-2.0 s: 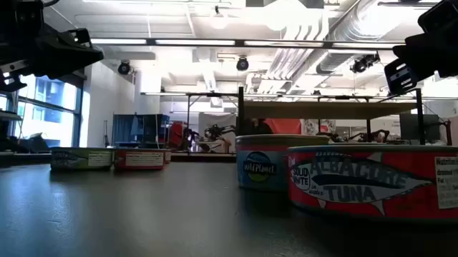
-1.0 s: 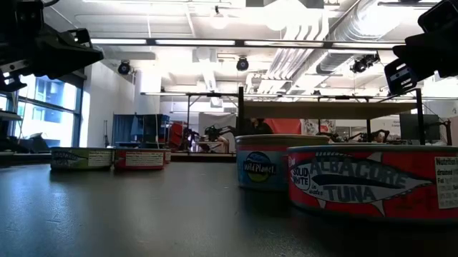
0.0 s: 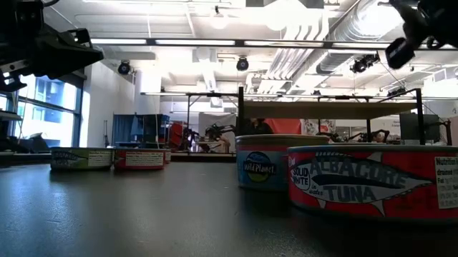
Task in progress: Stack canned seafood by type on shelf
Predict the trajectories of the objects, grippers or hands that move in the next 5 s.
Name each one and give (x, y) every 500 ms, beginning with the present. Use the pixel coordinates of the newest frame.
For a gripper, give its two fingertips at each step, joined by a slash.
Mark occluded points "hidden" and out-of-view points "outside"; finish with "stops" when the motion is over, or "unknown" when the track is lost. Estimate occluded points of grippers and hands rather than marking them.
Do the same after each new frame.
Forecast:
blue and pink can: hidden hidden hidden hidden hidden (309, 140) (299, 129) hidden hidden hidden hidden
left gripper: (102, 56)/(102, 52) (102, 56)/(102, 52) (102, 56)/(102, 52) (102, 56)/(102, 52) (102, 56)/(102, 52) (102, 56)/(102, 52) (101, 40)/(100, 36) (112, 29)/(111, 24) (146, 61)/(145, 56) (195, 101)/(196, 95) (248, 143)/(252, 136)
right gripper: (389, 1)/(394, 0) (351, 67)/(355, 69) (335, 109)/(345, 112) (330, 149)/(348, 153) (321, 142)/(332, 147) (311, 123)/(316, 128) (305, 117)/(309, 120) (295, 127)/(300, 130) (260, 135)/(266, 138) (277, 134)/(285, 138) (306, 129)/(316, 135)

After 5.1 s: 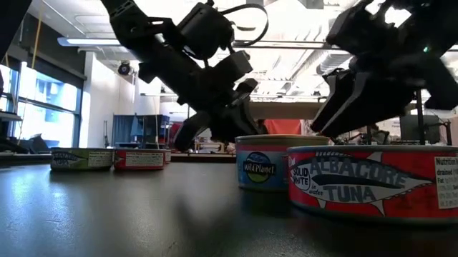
blue and pink can: hidden (274, 146) (276, 132) (274, 104) (273, 76) (265, 87) (262, 96) (260, 97) (254, 99) stops
left gripper: (259, 151)/(263, 144) (268, 133)/(272, 130) (273, 118)/(276, 114) (245, 110)/(248, 106) (218, 102)/(220, 99) (213, 99)/(214, 95) (213, 99)/(214, 95) (213, 99)/(214, 95) (213, 98)/(214, 95) (213, 98)/(214, 94) (212, 94)/(213, 90)
right gripper: (312, 128)/(323, 134) (293, 121)/(307, 136) (291, 120)/(303, 139) (286, 91)/(290, 110) (281, 62)/(278, 80) (272, 77)/(270, 94) (261, 85)/(263, 87) (257, 88)/(261, 88) (250, 92)/(255, 93) (249, 90)/(253, 91) (275, 84)/(279, 84)

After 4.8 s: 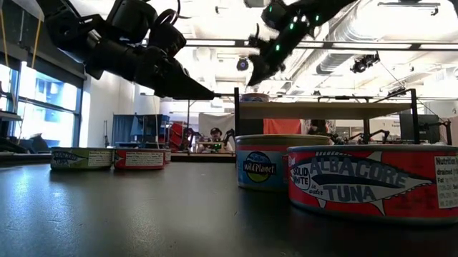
red seafood can: hidden hidden hidden (415, 144) hidden hidden hidden (298, 142) (294, 139) (288, 136) (284, 133)
left gripper: (213, 98)/(214, 94) (210, 88)/(211, 84) (199, 73)/(199, 68) (181, 51)/(181, 46) (187, 54)/(187, 48) (228, 66)/(229, 61) (255, 93)/(260, 85) (261, 142)/(272, 128) (260, 151)/(272, 135) (257, 151)/(268, 134) (255, 150)/(264, 133)
right gripper: (247, 85)/(251, 85) (316, 82)/(320, 81) (446, 135)/(451, 135) (368, 141)/(397, 146) (367, 97)/(372, 96) (353, 132)/(366, 134) (329, 146)/(344, 150) (290, 129)/(296, 133) (284, 114)/(289, 117) (287, 98)/(291, 102) (288, 90)/(294, 95)

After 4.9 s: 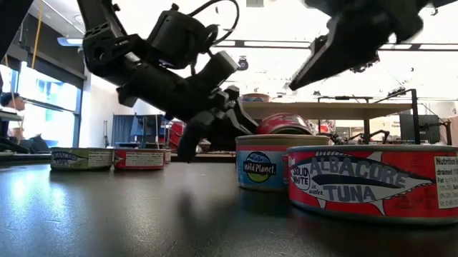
red seafood can: (284, 133) (282, 133) (283, 132) (291, 98) (302, 70) (302, 95) (303, 100) (301, 101) stops
left gripper: (255, 150)/(265, 133) (254, 150)/(263, 133) (253, 156)/(259, 142) (240, 160)/(243, 150) (226, 150)/(229, 143) (229, 138)/(232, 132) (228, 139)/(232, 133) (227, 140)/(232, 133) (226, 139)/(231, 132) (218, 133)/(223, 124) (215, 114)/(234, 104)
right gripper: (289, 86)/(293, 90) (285, 106)/(295, 113) (289, 115)/(298, 130) (299, 82)/(301, 102) (305, 55)/(304, 73) (301, 91)/(303, 98) (297, 99)/(301, 99) (292, 100)/(295, 100) (285, 92)/(289, 92) (293, 71)/(297, 71) (361, 40)/(365, 41)

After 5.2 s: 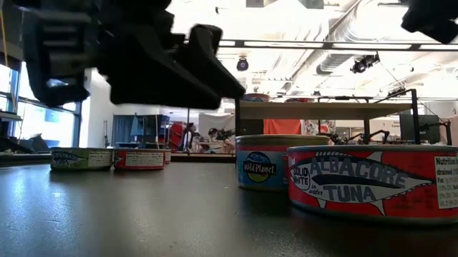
blue Wild Planet can: (283, 163) (287, 163) (274, 161) (268, 161) stops
left gripper: (217, 104)/(243, 94) (249, 153)/(265, 140) (258, 146)/(265, 138) (259, 146)/(265, 138) (256, 93)/(263, 87) (267, 73)/(272, 69) (308, 61)/(312, 56) (394, 141)/(397, 129) (386, 156)/(394, 149) (379, 158)/(390, 151) (372, 161)/(386, 153)
right gripper: (401, 26)/(406, 28) (404, 33)/(410, 38) (348, 69)/(354, 74) outside outside (420, 109)/(428, 112) (429, 99)/(437, 104) outside outside outside outside

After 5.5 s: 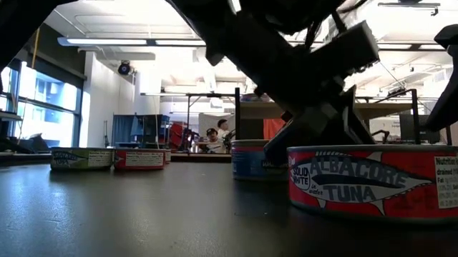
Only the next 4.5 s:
red albacore tuna can: (377, 184) (389, 186) stops
green tuna can: hidden hidden hidden hidden (369, 140) (385, 126) (350, 9) (330, 46) (336, 69) (342, 92)
left gripper: (365, 163)/(382, 156) (360, 163)/(375, 155) (356, 160)/(369, 155) (372, 148)/(377, 145) (359, 118)/(364, 114) (298, 71)/(303, 67) (245, 69)/(249, 66) (178, 34)/(181, 28) (170, 31)/(172, 25) (161, 28)/(164, 22)
right gripper: (426, 127)/(457, 141) (423, 128)/(455, 143) (406, 126)/(441, 150) (379, 113)/(406, 145) (379, 117)/(385, 152) (390, 100)/(376, 136) (348, 0)/(343, 18) (336, 27)/(332, 41) (337, 57)/(336, 65) (337, 86)/(339, 88)

